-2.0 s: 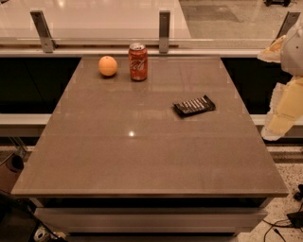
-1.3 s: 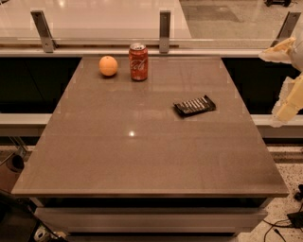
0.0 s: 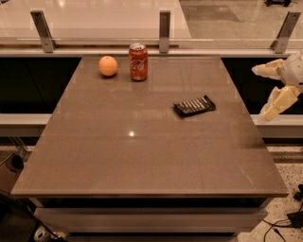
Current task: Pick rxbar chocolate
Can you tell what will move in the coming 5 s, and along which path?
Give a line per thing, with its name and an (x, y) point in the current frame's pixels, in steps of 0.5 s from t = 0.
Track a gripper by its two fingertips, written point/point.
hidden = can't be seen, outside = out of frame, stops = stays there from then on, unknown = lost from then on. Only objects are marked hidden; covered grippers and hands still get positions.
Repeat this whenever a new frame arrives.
robot gripper: (253, 69)/(260, 120) (240, 70)/(246, 118) (231, 70)/(236, 117) (225, 70)/(231, 115) (217, 70)/(225, 116) (209, 72)/(219, 118) (206, 74)/(217, 120) (205, 75)/(216, 120) (205, 75)/(216, 120) (206, 75)/(216, 120) (208, 73)/(216, 119)

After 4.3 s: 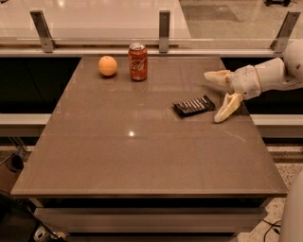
robot gripper: (205, 75)/(216, 120) (207, 74)/(216, 119) (210, 72)/(216, 118) (208, 72)/(216, 117) (206, 73)/(215, 117) (205, 74)/(215, 117) (204, 78)/(214, 120) (203, 80)/(214, 121) (202, 82)/(213, 119) (200, 84)/(210, 116) (197, 88)/(204, 110)

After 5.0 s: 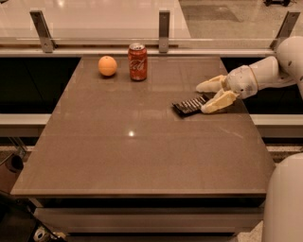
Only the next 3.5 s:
black rxbar chocolate: (193, 106) (188, 104) (187, 104) (194, 97) (201, 87) (204, 77) (210, 67) (219, 57)
robot gripper: (197, 88)/(204, 110) (198, 92)/(201, 101) (198, 94)/(200, 98) (205, 83)/(207, 87) (208, 70)/(210, 74) (211, 58)/(213, 62) (218, 48)/(220, 52) (227, 37)/(230, 41)

